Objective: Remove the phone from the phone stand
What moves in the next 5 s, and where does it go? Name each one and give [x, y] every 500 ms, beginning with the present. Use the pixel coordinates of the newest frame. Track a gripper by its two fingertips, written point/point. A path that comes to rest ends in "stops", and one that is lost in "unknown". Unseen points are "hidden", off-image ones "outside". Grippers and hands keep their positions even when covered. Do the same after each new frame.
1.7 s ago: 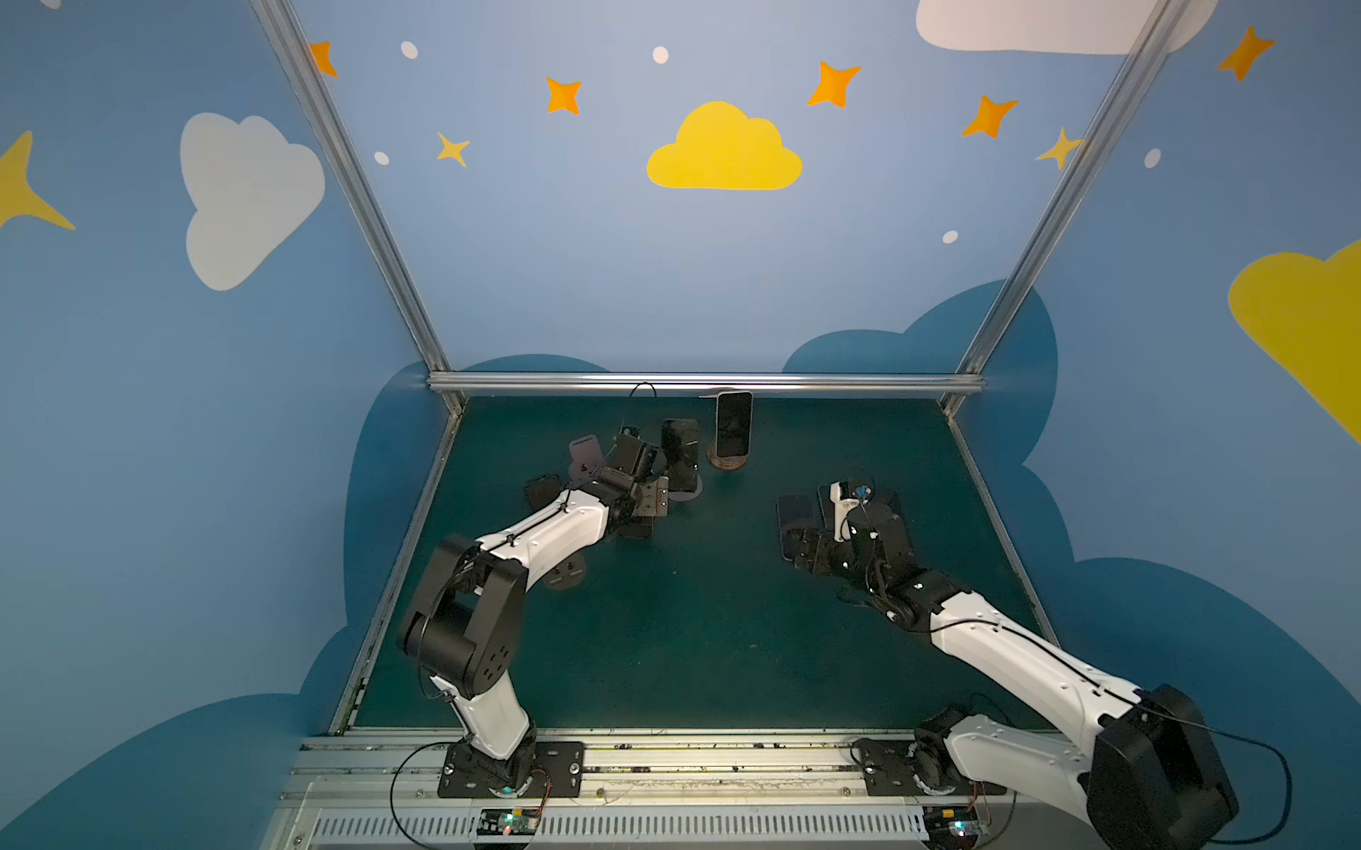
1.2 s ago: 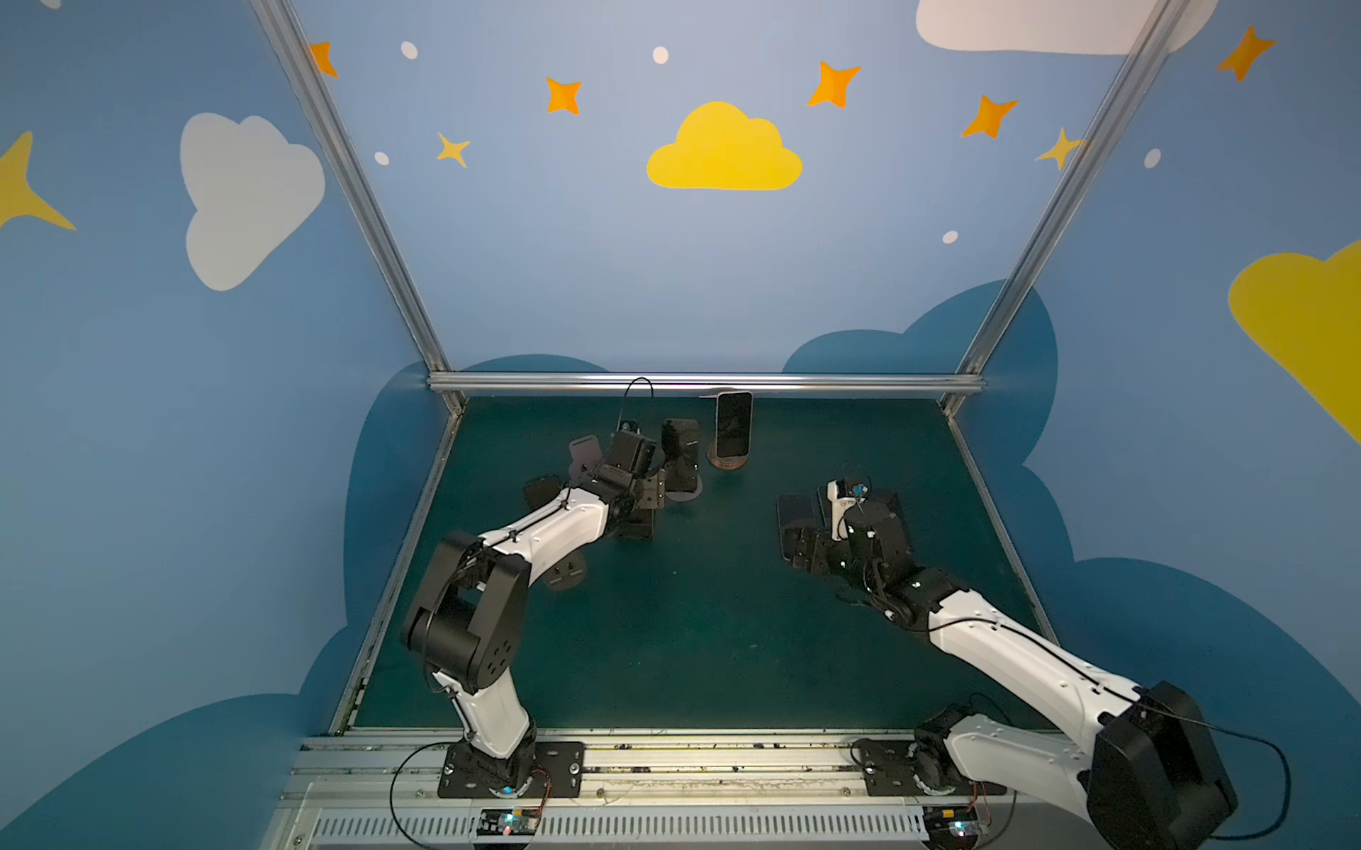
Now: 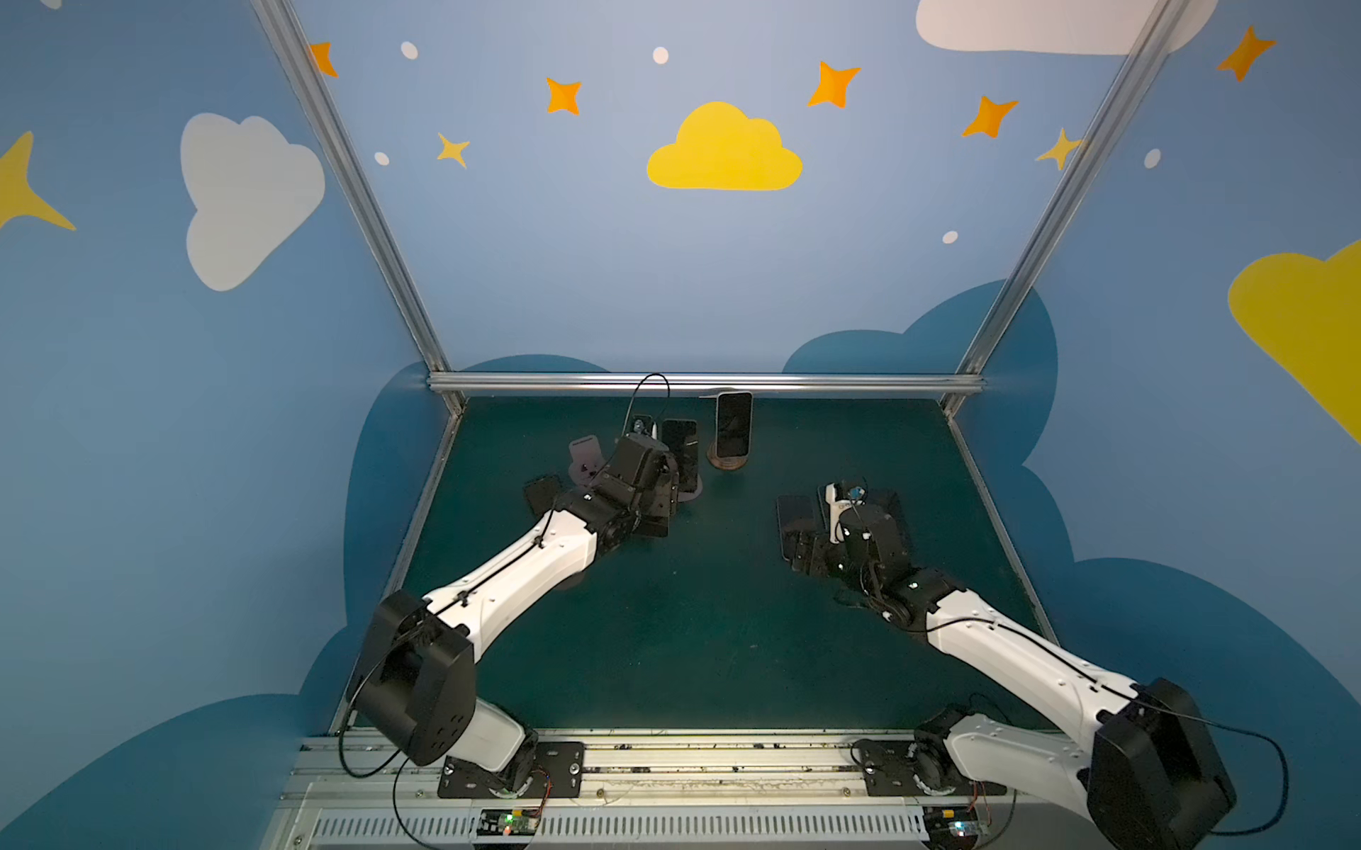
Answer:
dark phone with thin pale edge: [653, 504] [691, 525] [728, 531] [743, 537] stops
left gripper: [634, 504]/[674, 508] [672, 524]/[711, 528] [709, 528]/[747, 530] [725, 530]/[763, 532] [729, 529]/[768, 531] [731, 526]/[769, 528] [733, 526]/[772, 527] [736, 526]/[774, 526] [722, 528]/[761, 529] [720, 528]/[758, 530] [724, 515]/[772, 515]

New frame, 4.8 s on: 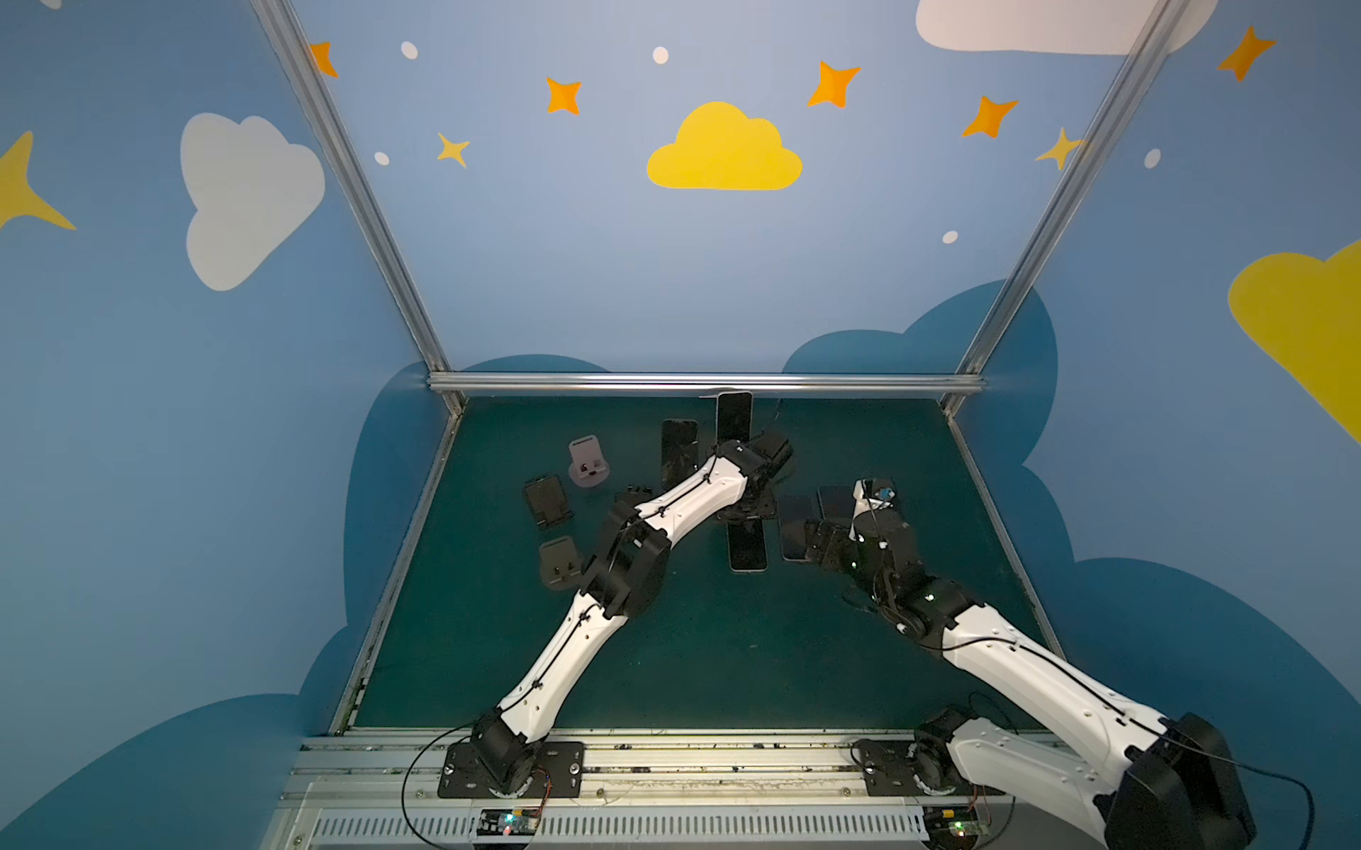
left gripper: [723, 525]/[770, 525] [726, 499]/[775, 500] [728, 474]/[780, 475] [675, 462]/[717, 476] [598, 462]/[626, 493] [585, 464]/[611, 499] [587, 457]/[615, 495] stops
right gripper: [806, 557]/[806, 523] [805, 557]/[806, 523] [804, 557]/[806, 523] [785, 545]/[785, 509] [748, 522]/[747, 484] [694, 487]/[700, 451] [658, 458]/[681, 430] [648, 449]/[695, 441] stops

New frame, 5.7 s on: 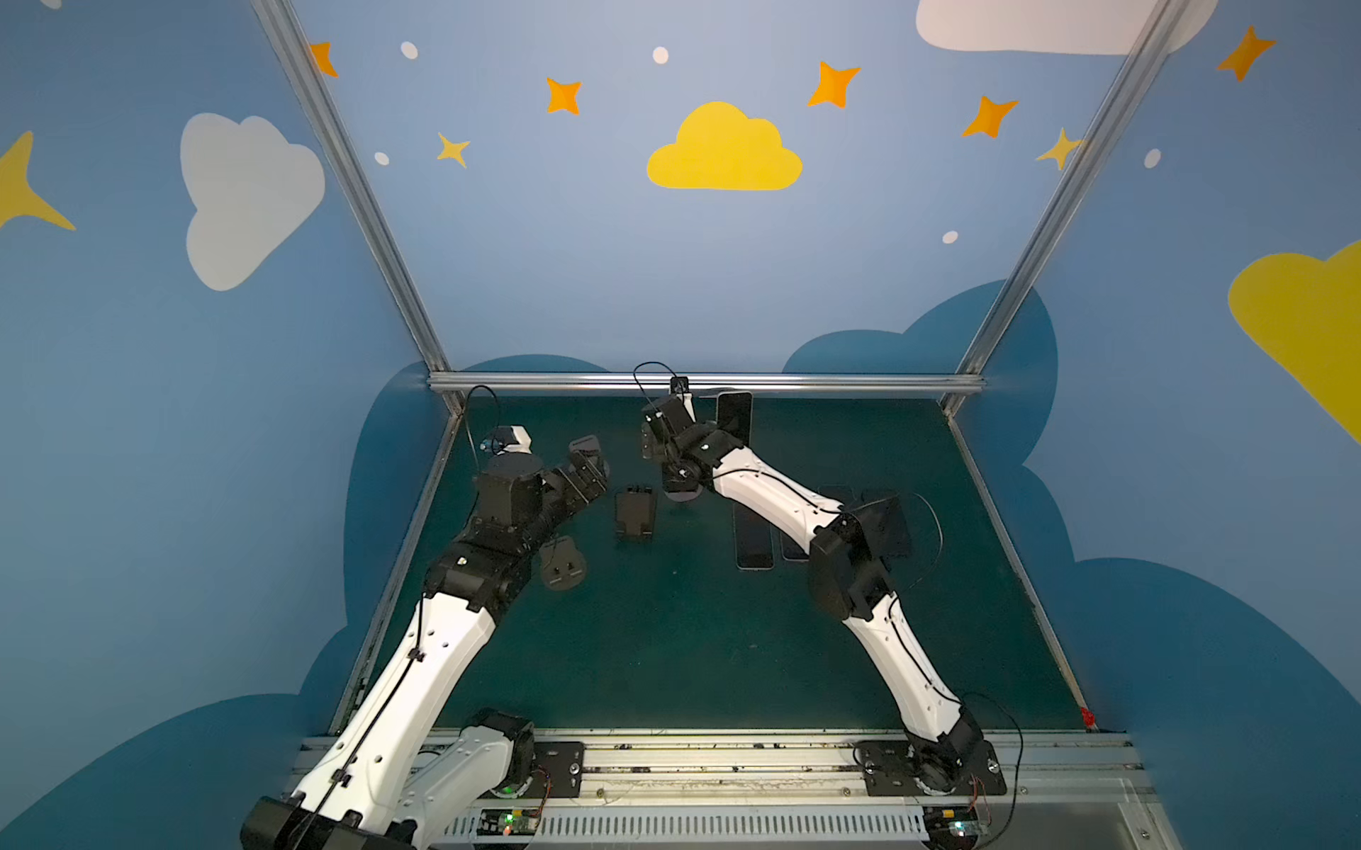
large black phone: [678, 455] [678, 455] [678, 455] [678, 455] [680, 456] [678, 461] [683, 461] [693, 461] [738, 500] [785, 539] [812, 584]
left gripper: [585, 453]/[612, 491] [585, 453]/[612, 491] [585, 453]/[612, 491] [585, 453]/[612, 491] [585, 453]/[612, 491] [585, 450]/[612, 489] [585, 450]/[612, 489] [591, 450]/[617, 489] [598, 452]/[624, 490] [606, 454]/[632, 492] [639, 463]/[664, 494]
right gripper: [649, 455]/[702, 448] [651, 457]/[702, 451] [657, 457]/[700, 453] [657, 457]/[700, 453] [659, 460]/[700, 456] [657, 465]/[698, 461] [661, 465]/[702, 461] [672, 463]/[712, 459] [717, 500]/[757, 497] [763, 535]/[805, 533] [791, 576]/[834, 574]

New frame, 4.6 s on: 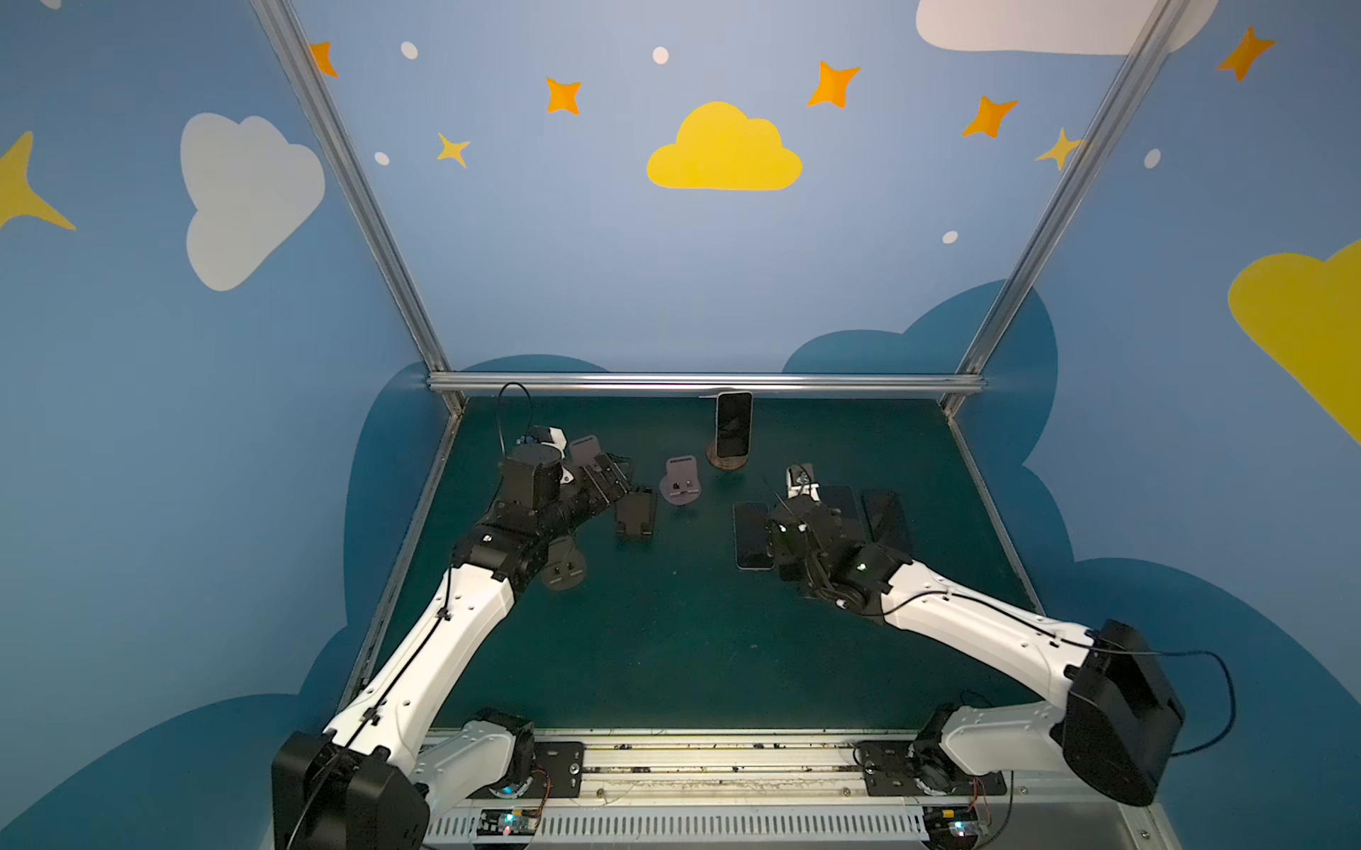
large black phone: [795, 546] [817, 593] [820, 621] [812, 633] [804, 635] [802, 634] stops
left gripper: [608, 455]/[634, 493] [646, 465]/[672, 495] [668, 474]/[693, 497] [668, 476]/[693, 500] [668, 478]/[693, 502] [670, 480]/[695, 503] [669, 480]/[694, 503] [666, 478]/[692, 502] [666, 478]/[691, 501] [666, 478]/[691, 501] [651, 470]/[672, 499]
right gripper: [774, 542]/[817, 540] [795, 584]/[838, 582] [799, 609]/[842, 606] [790, 621]/[833, 619] [780, 623]/[825, 620] [779, 623]/[825, 620] [777, 620]/[824, 618] [775, 615]/[821, 613] [771, 612]/[828, 610] [770, 593]/[824, 593] [774, 559]/[814, 557]

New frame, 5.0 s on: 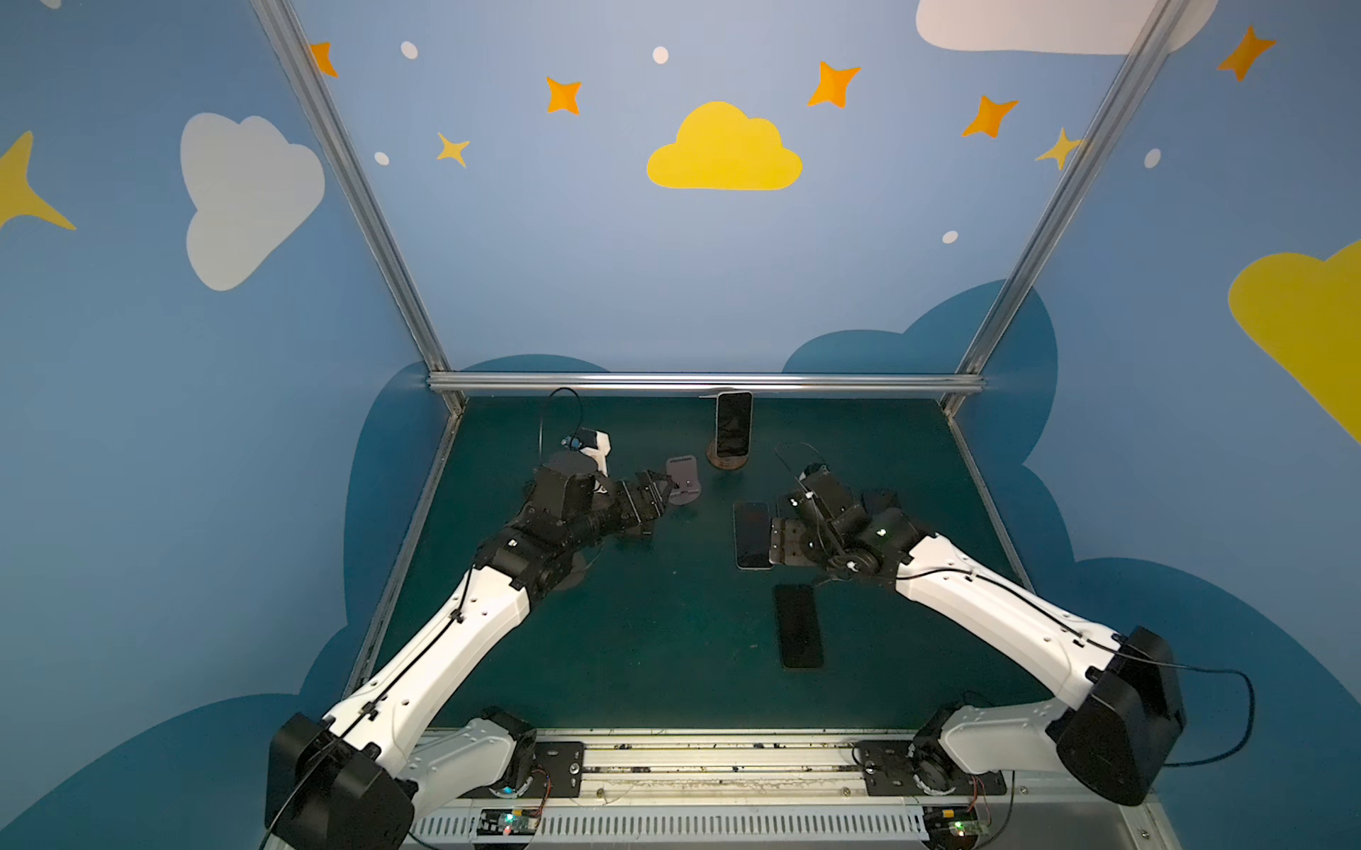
left gripper: [651, 470]/[672, 499] [632, 474]/[651, 512] stops
right gripper: [774, 559]/[814, 557] [727, 493]/[770, 487] [719, 444]/[761, 440] [716, 432]/[759, 430] stops

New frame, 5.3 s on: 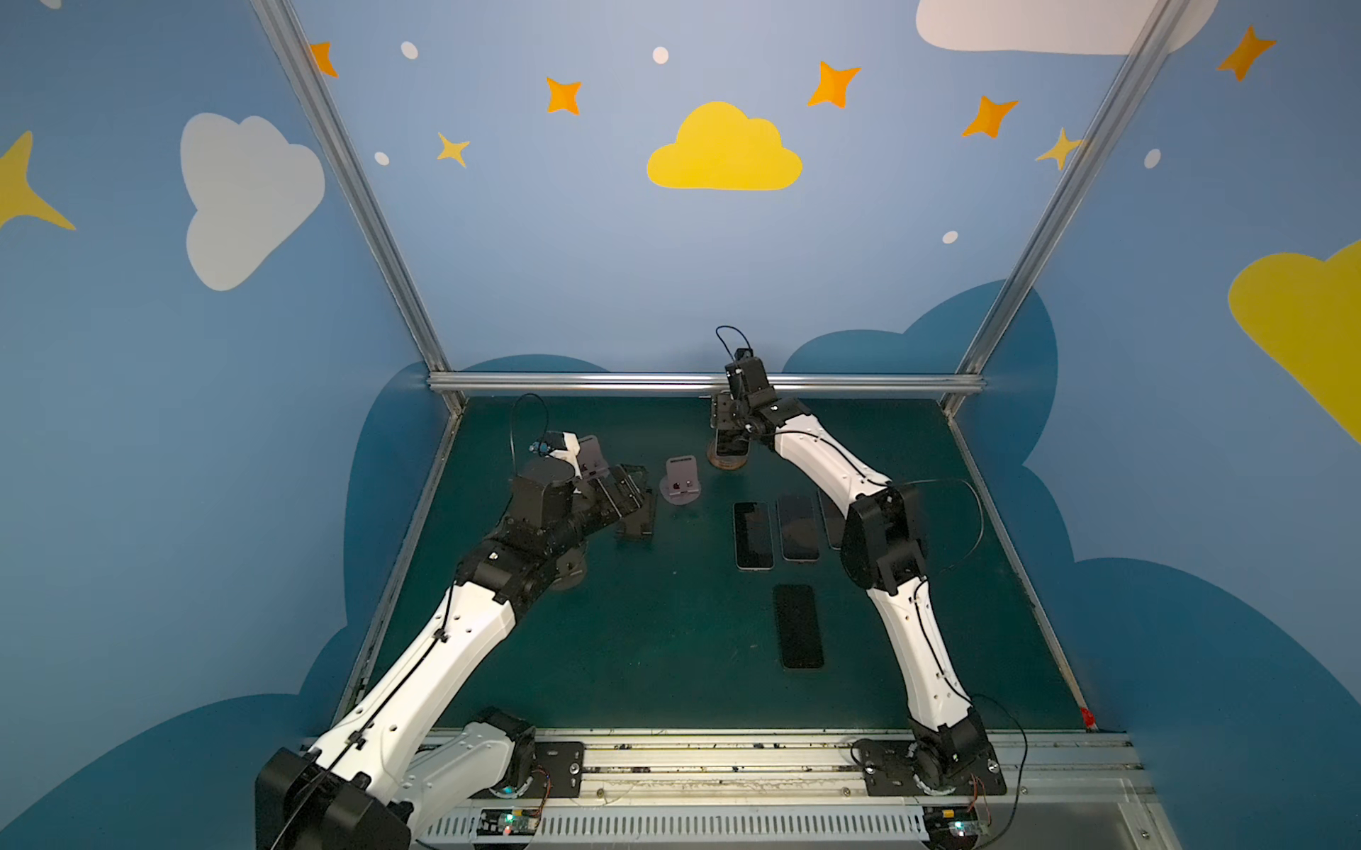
black phone with white rim: [732, 423] [732, 420] [743, 424] [776, 465] [819, 528] [854, 585] [854, 605] [853, 616] stops
right gripper: [715, 425]/[751, 423] [713, 422]/[751, 420] [724, 426]/[762, 424] [757, 465]/[796, 464] [798, 526]/[839, 525] [832, 579]/[875, 579] [833, 591]/[877, 595] stops

